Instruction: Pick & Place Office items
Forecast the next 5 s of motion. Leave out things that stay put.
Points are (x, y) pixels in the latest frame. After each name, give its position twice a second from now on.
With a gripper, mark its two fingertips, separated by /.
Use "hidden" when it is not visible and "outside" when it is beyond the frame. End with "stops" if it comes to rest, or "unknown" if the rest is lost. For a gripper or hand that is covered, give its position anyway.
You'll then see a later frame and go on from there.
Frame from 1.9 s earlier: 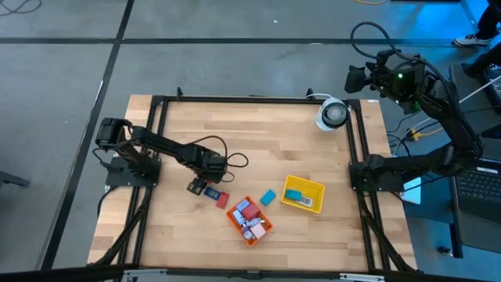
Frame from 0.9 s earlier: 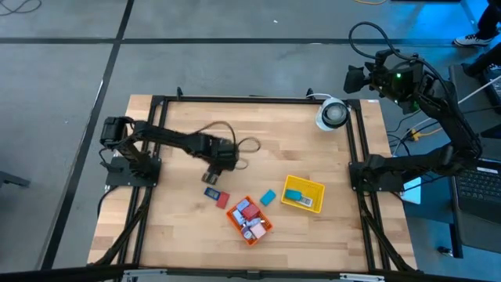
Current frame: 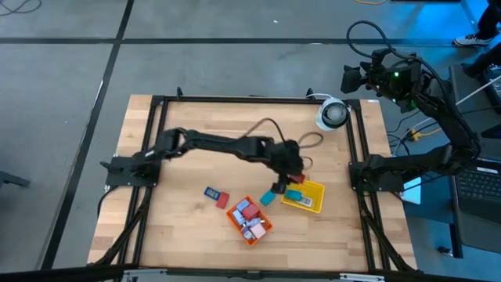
red eraser: (297, 177) (298, 188) stops
robot's left gripper: (300, 175)/(297, 183) (303, 190)/(299, 197) (304, 181)/(298, 194) (263, 157)/(258, 169) (229, 172)/(223, 183) (218, 186)/(212, 197) (219, 187)/(213, 198) (218, 190)/(212, 201) (216, 192)/(213, 198) (216, 187)/(213, 193) (244, 164)/(243, 171)
robot's right gripper: (345, 67)/(360, 63) (344, 68)/(360, 64) (344, 68)/(360, 63) (342, 69)/(357, 65) (342, 70)/(357, 65) (338, 71)/(353, 66) stops

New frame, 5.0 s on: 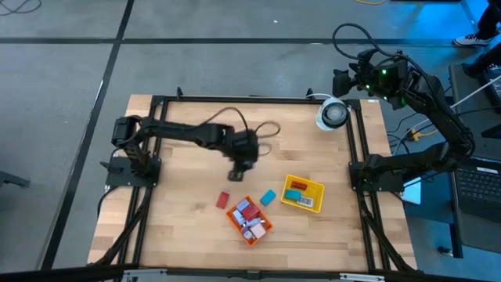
robot's left gripper: (249, 162)/(248, 170) (293, 165)/(292, 172) (303, 190)/(300, 197) (315, 190)/(310, 203) (273, 164)/(271, 177) (248, 165)/(249, 177) (252, 155)/(252, 168) (294, 74)/(306, 89) (243, 79)/(259, 80) (267, 87)/(279, 92) (296, 70)/(303, 81)
robot's right gripper: (335, 71)/(349, 65) (335, 69)/(350, 64) (336, 68)/(351, 63) (336, 69)/(350, 63) (335, 69)/(349, 63) (333, 70)/(347, 64) (331, 73)/(343, 64) (324, 65)/(336, 55) (322, 68)/(333, 57) (319, 69)/(329, 57) (317, 57)/(325, 44)

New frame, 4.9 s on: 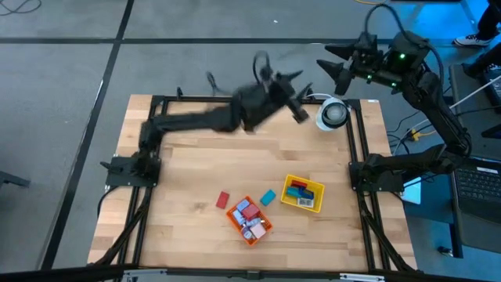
teal eraser: (268, 197) (268, 197) (268, 197) (268, 197) hidden hidden hidden hidden hidden (260, 171) (286, 175)
robot's left gripper: (303, 73)/(312, 83) (254, 72)/(258, 80) (210, 43)/(215, 48) (211, 51)/(216, 56) (219, 62)/(223, 67) stops
robot's right gripper: (317, 61)/(325, 48) (292, 71)/(300, 63) (265, 127)/(271, 115) (268, 178)/(264, 164) (274, 198)/(268, 186) (274, 201)/(268, 188) (270, 203)/(264, 191) (272, 201)/(266, 189) (268, 194)/(266, 187) (257, 179)/(256, 172) (294, 183)/(293, 177)

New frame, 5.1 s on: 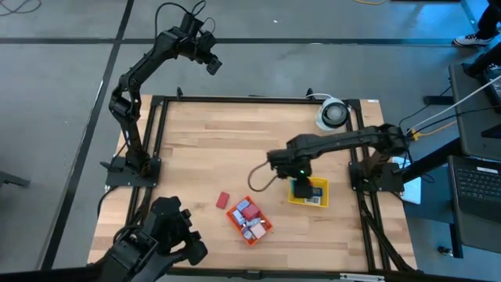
teal eraser: (293, 175) (298, 188) (299, 193) stops
robot's left gripper: (217, 59)/(222, 64) (217, 59)/(222, 64) (216, 56)/(221, 61) (205, 76)/(210, 83) (241, 162)/(240, 171) (297, 151)/(299, 159) (297, 129)/(300, 136) (262, 97)/(270, 99) (250, 112)/(254, 112) (247, 85)/(250, 87) (227, 97)/(229, 100)
robot's right gripper: (301, 186)/(300, 179) (310, 193)/(310, 185) (301, 189)/(302, 177) (270, 148)/(274, 136) (284, 90)/(291, 77) (296, 83)/(303, 71) (302, 77)/(310, 65) (306, 73)/(314, 61) (306, 71)/(315, 58) (305, 64)/(314, 53) (305, 59)/(315, 49)

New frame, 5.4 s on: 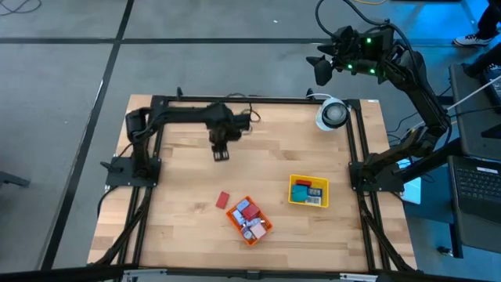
red eraser: (222, 200) (222, 200) hidden hidden hidden hidden hidden hidden (288, 162) (310, 183) (315, 186)
robot's left gripper: (217, 145)/(218, 149) (227, 188)/(222, 193) (222, 189)/(215, 193) (227, 194)/(214, 199) (228, 201)/(215, 204) (227, 201)/(217, 203) (226, 197)/(219, 200) (249, 156)/(245, 163) (292, 162)/(290, 169) (317, 185)/(314, 194) (319, 177)/(315, 190)
robot's right gripper: (307, 58)/(318, 48) (307, 59)/(317, 49) (306, 59)/(316, 51) (306, 58)/(316, 52) (298, 62)/(308, 57) stops

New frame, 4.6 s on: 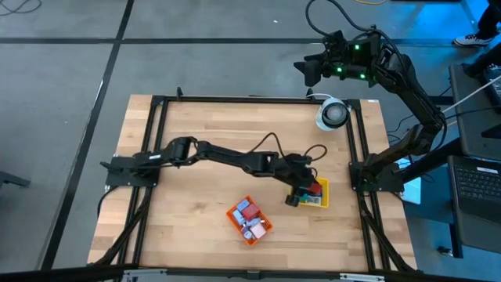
robot's left gripper: (318, 185)/(315, 193) (319, 178)/(316, 191) (306, 131)/(305, 138) (204, 66)/(204, 66) (114, 84)/(114, 84) (87, 122)/(86, 123) (72, 135)/(72, 135) (78, 148)/(78, 148) (144, 161)/(144, 161) (187, 176)/(187, 177) (192, 178)/(192, 178)
robot's right gripper: (295, 64)/(304, 59) (295, 64)/(305, 58) (310, 43)/(318, 34) (357, 51)/(358, 50) (356, 67)/(357, 65) (380, 58)/(379, 56) (393, 81)/(395, 78) (419, 108)/(421, 105) (351, 118)/(352, 115) (325, 128)/(327, 125) (316, 138)/(317, 135)

